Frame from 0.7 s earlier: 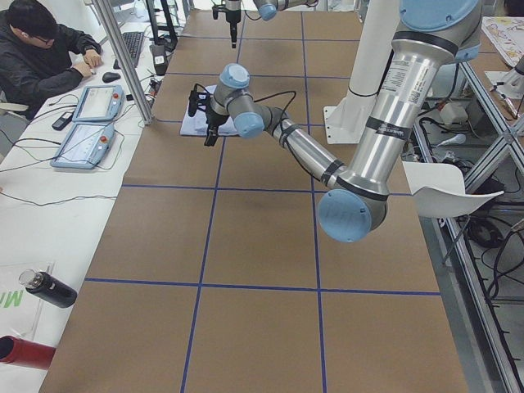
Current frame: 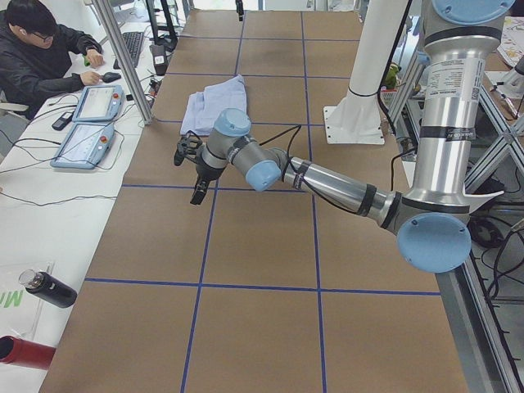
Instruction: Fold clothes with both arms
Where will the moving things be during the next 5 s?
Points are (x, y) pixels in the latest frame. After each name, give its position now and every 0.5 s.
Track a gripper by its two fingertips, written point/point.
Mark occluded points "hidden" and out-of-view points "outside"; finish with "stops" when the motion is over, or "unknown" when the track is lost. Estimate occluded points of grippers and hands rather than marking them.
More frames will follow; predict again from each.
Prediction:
robot's left gripper: (193, 202)/(200, 181) (199, 238)/(204, 212) (218, 273)/(223, 246) (227, 271)/(236, 246) (238, 285)/(246, 258) (239, 302)/(248, 274) (233, 296)/(243, 268) (229, 288)/(240, 260) (230, 287)/(240, 260) stops
robot's right gripper: (241, 22)/(239, 14) (246, 16)/(245, 9) (255, 15)/(254, 7) (257, 15)/(257, 6) (260, 12)/(260, 4) (262, 11)/(262, 4) (263, 9)/(265, 3) stops

